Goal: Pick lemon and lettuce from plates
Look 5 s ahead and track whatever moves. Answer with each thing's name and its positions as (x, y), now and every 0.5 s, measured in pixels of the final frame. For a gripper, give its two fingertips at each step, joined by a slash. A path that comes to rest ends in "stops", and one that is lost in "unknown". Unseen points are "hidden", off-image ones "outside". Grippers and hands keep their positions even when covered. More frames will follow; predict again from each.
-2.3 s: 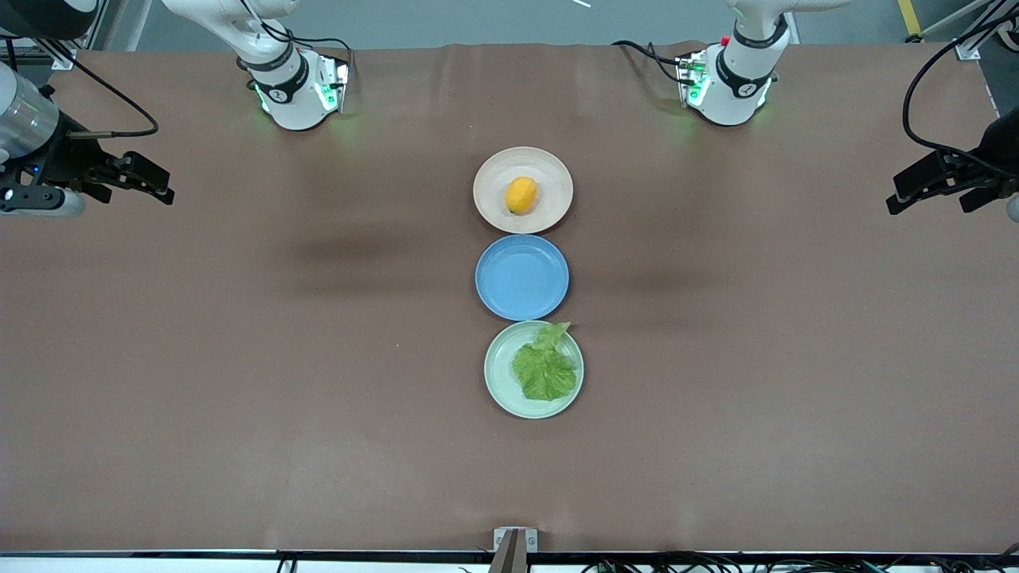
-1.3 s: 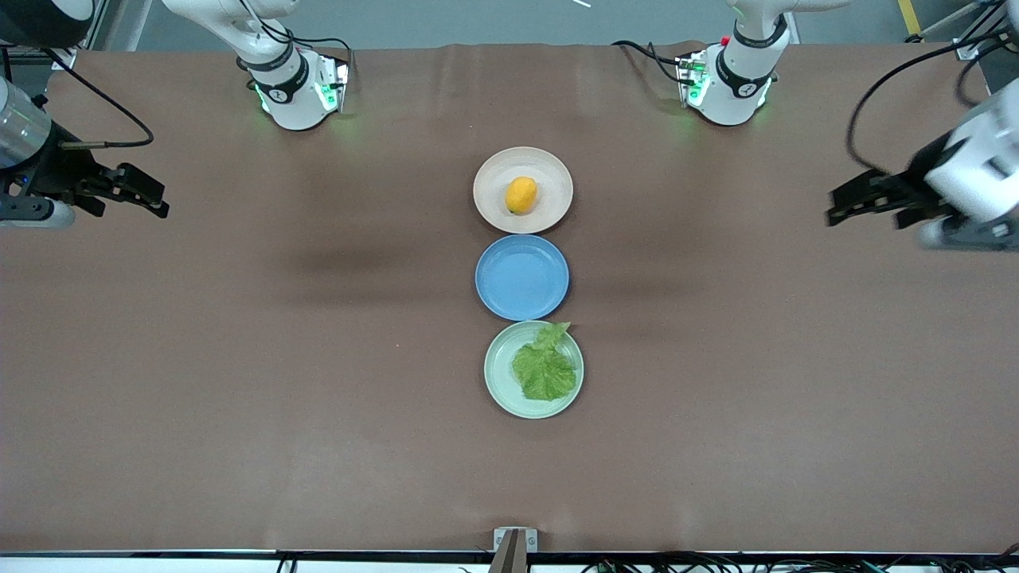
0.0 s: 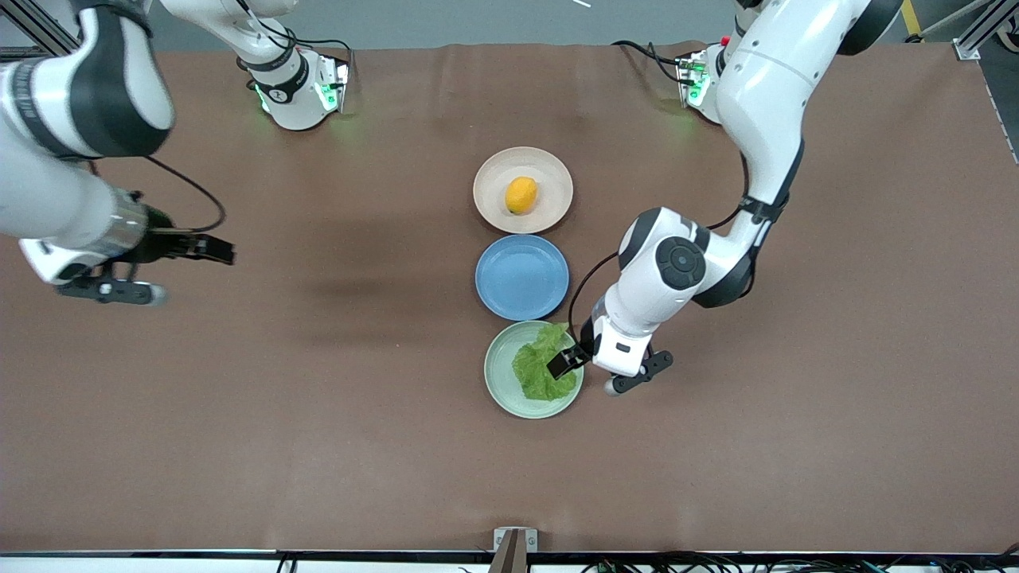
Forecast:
yellow lemon: (521, 196) (521, 196) (521, 196) (521, 196) (521, 196) (512, 205) (475, 235) (397, 282) (354, 300) (330, 303) (311, 306)
green lettuce leaf: (545, 366) (545, 366) (545, 366) (545, 366) (545, 366) (539, 367) (533, 365) (605, 345) (690, 326) (708, 314) (711, 307)
robot's left gripper: (554, 376)/(590, 357) (541, 376)/(576, 358) (538, 371)/(572, 353) (536, 371)/(569, 352) (529, 370)/(558, 353) (537, 366)/(543, 363) (520, 365)/(522, 364) (596, 347)/(598, 346) (690, 325)/(692, 325) (706, 308)/(708, 308) (711, 299)/(712, 299)
robot's right gripper: (175, 253)/(227, 258) (343, 224)/(388, 238) (467, 188)/(505, 205) (497, 187)/(532, 202) (502, 187)/(536, 201) (508, 198)/(531, 207) (466, 236)/(491, 246) (380, 285)/(407, 294) (337, 302)/(363, 309) (309, 307)/(336, 310) (301, 311)/(327, 312)

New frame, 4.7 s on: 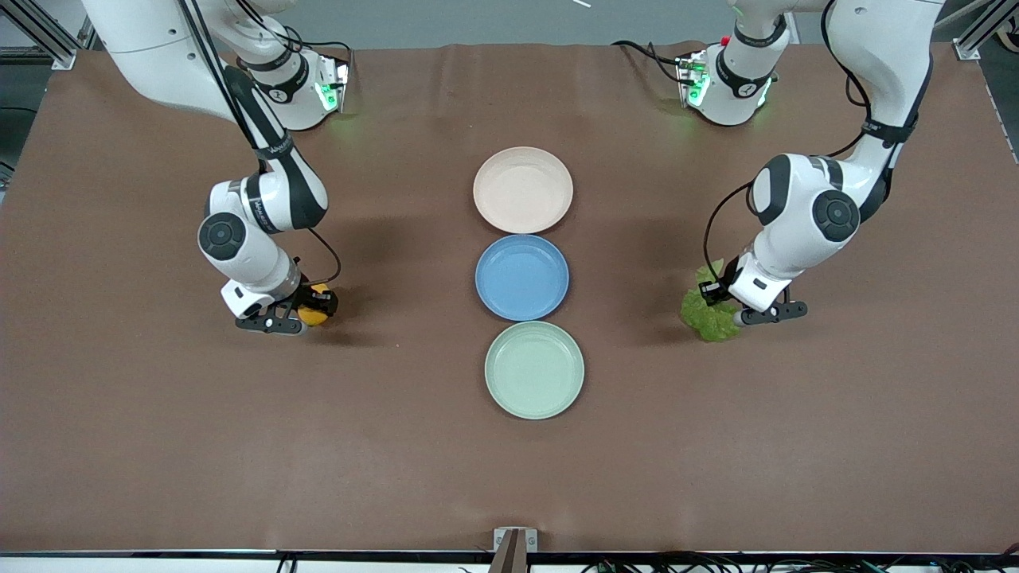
robot's left gripper: (709, 303)/(710, 303) (712, 297)/(714, 297) (715, 303)/(744, 300) (751, 273)/(796, 272) (823, 226)/(876, 228) (865, 212)/(924, 214) (878, 222)/(937, 224) (876, 232)/(935, 234) (851, 226)/(916, 231) (862, 221)/(928, 226) (869, 185)/(935, 190)
robot's right gripper: (303, 310)/(329, 312) (297, 311)/(324, 312) (279, 309)/(320, 310) (159, 293)/(209, 290) (113, 296)/(169, 293) (116, 297)/(172, 294) (116, 265)/(172, 262) (117, 228)/(174, 225) (108, 224)/(165, 222) (102, 215)/(160, 212) (92, 228)/(151, 226)

